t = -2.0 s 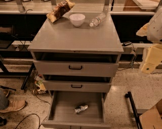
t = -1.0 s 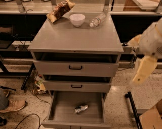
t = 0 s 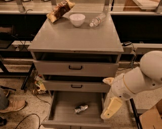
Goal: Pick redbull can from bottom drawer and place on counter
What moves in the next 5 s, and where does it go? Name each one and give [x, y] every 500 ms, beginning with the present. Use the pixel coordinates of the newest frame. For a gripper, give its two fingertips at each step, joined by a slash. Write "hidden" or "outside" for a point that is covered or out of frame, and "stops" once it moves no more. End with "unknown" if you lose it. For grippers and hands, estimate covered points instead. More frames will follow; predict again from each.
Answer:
robot gripper: [103, 80]/[103, 118] [101, 84]/[101, 121] [95, 96]/[95, 128] [93, 100]/[90, 128] [91, 100]/[90, 128] [91, 96]/[91, 121] [91, 94]/[91, 116] [91, 94]/[91, 116] [92, 96]/[91, 117] [92, 97]/[91, 117] [90, 97]/[89, 116]

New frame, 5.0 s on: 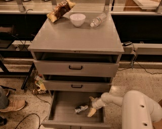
silver redbull can: [82, 109] [82, 109] [82, 109] [82, 109] [84, 109] [86, 109] [89, 108] [90, 106] [91, 103] [93, 98] [96, 92]
robot gripper: [90, 97]/[89, 116] [87, 99]/[86, 116] [85, 101]/[85, 116] [85, 104]/[85, 114] [87, 105]/[87, 113] [90, 104]/[90, 113] [93, 104]/[93, 112] [94, 101]/[94, 110] [95, 99]/[95, 107] [98, 93]/[98, 102] [101, 87]/[101, 97]

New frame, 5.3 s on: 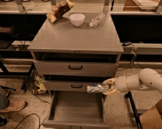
silver redbull can: [98, 88] [103, 77] [108, 65] [107, 63] [108, 57] [112, 46] [112, 38] [106, 35] [100, 34] [96, 34] [94, 34]
robot gripper: [103, 83]/[103, 93] [108, 71]/[109, 82] [114, 59]/[114, 71] [113, 58]/[113, 70] [114, 52]/[114, 64] [118, 41]/[118, 52] [118, 34]/[117, 44] [112, 32]/[110, 40] [107, 31]/[104, 39] [103, 32]/[100, 39] [100, 32]/[98, 39]

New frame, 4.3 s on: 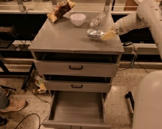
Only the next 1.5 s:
silver redbull can: [97, 34] [95, 34] [93, 35] [93, 35]
robot gripper: [103, 32]/[101, 39] [101, 32]/[98, 39] [99, 32]/[96, 39] [102, 30]/[99, 42]

